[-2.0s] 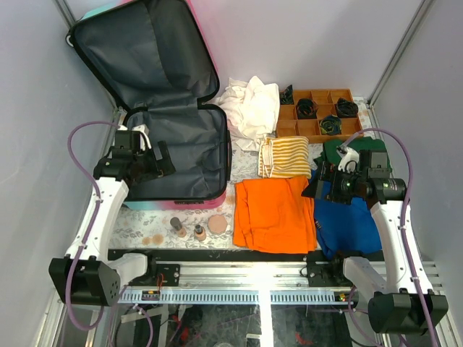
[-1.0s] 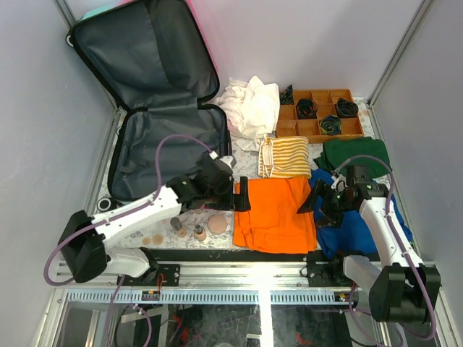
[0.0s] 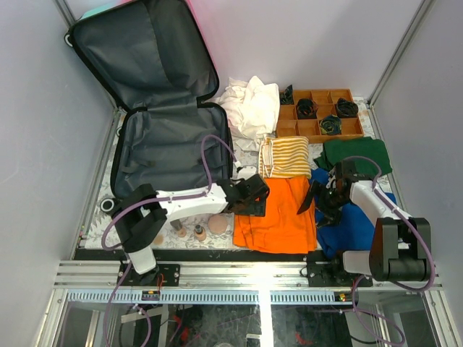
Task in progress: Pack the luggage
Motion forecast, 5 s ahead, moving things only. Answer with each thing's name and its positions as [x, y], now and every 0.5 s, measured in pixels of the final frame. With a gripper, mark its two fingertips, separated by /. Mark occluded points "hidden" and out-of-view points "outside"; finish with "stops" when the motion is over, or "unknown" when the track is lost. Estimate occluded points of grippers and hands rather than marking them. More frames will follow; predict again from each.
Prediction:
orange folded garment: [275, 215] [275, 215] [275, 215] [276, 214] [268, 213] [262, 212] [261, 212] [264, 209] [245, 188] [205, 156] [172, 139]
robot's left gripper: [235, 209]/[259, 211] [232, 215]/[256, 219] [238, 216]/[257, 220] [250, 216]/[252, 217] [237, 207]/[239, 208] [234, 206]/[236, 206] [236, 208]/[238, 208] [243, 207]/[246, 208] [251, 183]/[253, 183] [197, 131]/[200, 131] [138, 140]/[140, 140]
robot's right gripper: [299, 212]/[318, 224] [300, 210]/[319, 221] [300, 210]/[318, 221] [299, 210]/[315, 220] [295, 209]/[310, 219] [283, 211]/[300, 219] [279, 215]/[295, 223] [283, 215]/[285, 215] [287, 192]/[289, 193] [248, 134]/[251, 134] [188, 143]/[190, 142]

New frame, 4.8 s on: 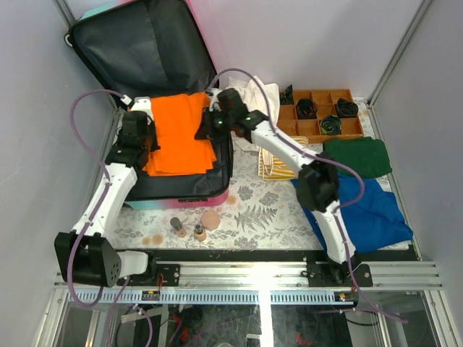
orange folded garment: [179, 134] [166, 143] [164, 146] stops
robot's left gripper: [147, 137]/[150, 137] [135, 147]/[138, 147] [133, 148]/[136, 148] [117, 134]/[142, 133] [131, 120]/[152, 123] [141, 133]/[162, 137] [130, 108]/[155, 117] [146, 160]/[162, 179] [157, 206]/[161, 232] [174, 214]/[174, 236] [179, 220]/[179, 231]
robot's right gripper: [197, 137]/[200, 136] [183, 149]/[186, 148] [183, 148]/[196, 143] [183, 136]/[199, 127] [221, 137]/[234, 130] [239, 148]/[251, 141] [258, 156]/[271, 148] [266, 178]/[278, 168] [268, 187]/[278, 175] [266, 185]/[277, 174] [262, 164]/[275, 155]

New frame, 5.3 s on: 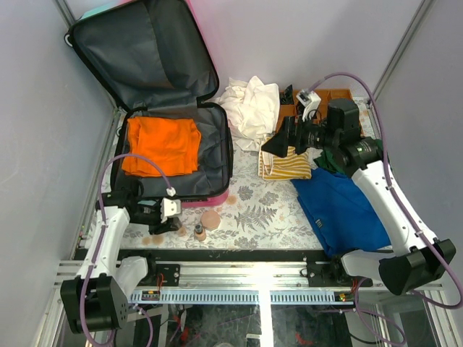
tall foundation bottle with grey cap: [178, 227] [177, 181] [192, 152] [201, 139] [202, 132] [203, 127] stops
robot's left gripper: [179, 220]/[179, 228] [173, 171]/[176, 177] [186, 141]/[192, 142] [193, 126]/[198, 124] [199, 125]/[203, 121] [182, 117]/[200, 104] [157, 132]/[180, 143] [182, 196]/[182, 223] [197, 219]/[189, 243] [204, 225]/[197, 241] [203, 232]/[199, 241]
robot's right gripper: [262, 147]/[277, 141] [262, 107]/[278, 109] [271, 91]/[286, 100] [275, 101]/[290, 109] [274, 119]/[291, 123] [277, 120]/[295, 121] [281, 143]/[298, 138] [282, 155]/[298, 146] [288, 150]/[303, 144] [286, 151]/[300, 147] [286, 152]/[300, 147]

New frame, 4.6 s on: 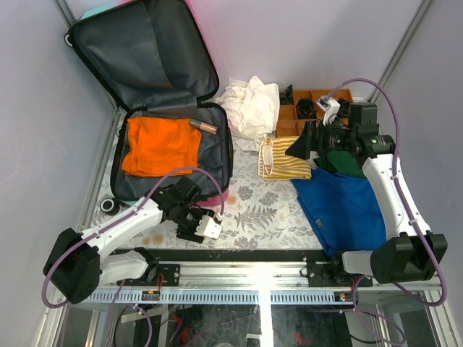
small foundation pump bottle: hidden hidden hidden [201, 140] [205, 136] [209, 135] stops
robot's left gripper: [205, 226]/[198, 240] [204, 230]/[200, 239] [200, 176]/[203, 184] [194, 139]/[200, 141] [208, 130]/[214, 131] [199, 124]/[218, 126] [179, 110]/[199, 125] [204, 176]/[204, 205] [214, 216]/[201, 241] [219, 213]/[204, 234] [216, 215]/[202, 232]
robot's right gripper: [286, 151]/[300, 147] [286, 152]/[300, 147] [285, 151]/[299, 147] [285, 151]/[298, 147] [284, 151]/[297, 148] [283, 151]/[296, 148] [285, 156]/[298, 151] [289, 164]/[302, 156] [294, 162]/[309, 154] stops

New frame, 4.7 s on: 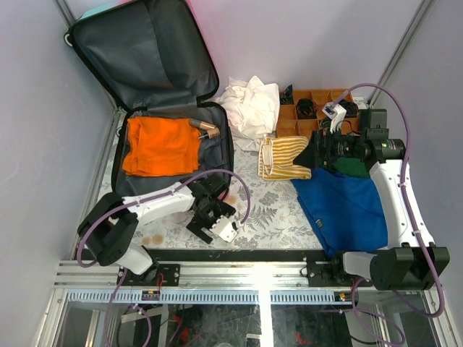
yellow and white striped cloth: [284, 158] [284, 158] [284, 158] [284, 158] [284, 158] [284, 158] [284, 158] [284, 158] [285, 158] [282, 156] [264, 138]
robot's left gripper: [218, 214]/[203, 233] [213, 216]/[202, 229] [217, 201]/[209, 219] [193, 149]/[197, 166] [190, 127]/[199, 139] [186, 121]/[202, 136] [176, 102]/[198, 116] [173, 124]/[196, 134] [171, 124]/[196, 134] [170, 124]/[195, 134] [166, 126]/[191, 134]
robot's right gripper: [294, 161]/[308, 154] [293, 160]/[307, 154] [293, 162]/[306, 156] [292, 162]/[305, 156] [293, 162]/[307, 156] [298, 166]/[314, 162] [273, 167]/[289, 158] [259, 170]/[278, 160] [258, 167]/[277, 159] [268, 167]/[268, 167] [265, 132]/[266, 132]

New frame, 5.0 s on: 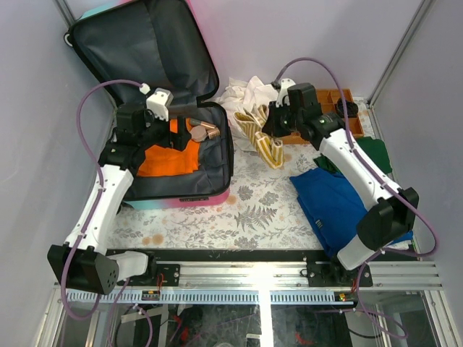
yellow and white striped cloth: [262, 136] [237, 147] [213, 158] [205, 156] [203, 160] stops
dark green garment: [354, 158] [354, 158] [354, 158] [354, 158] [354, 158] [354, 158] [354, 158] [354, 158] [354, 158] [357, 152] [352, 142]
robot's left gripper: [165, 126]/[191, 134] [153, 130]/[178, 132] [150, 128]/[175, 129] [149, 129]/[174, 130] [151, 128]/[175, 129] [157, 119]/[181, 125] [177, 124]/[199, 135] stops
robot's right gripper: [265, 130]/[265, 130] [226, 140]/[226, 140] [204, 161]/[204, 161] [194, 159]/[195, 159] [181, 169]/[197, 168] [226, 135]/[244, 126] [314, 141]/[335, 136] [322, 157]/[345, 154] [314, 165]/[335, 162] [334, 159]/[334, 159] [344, 127]/[344, 127]

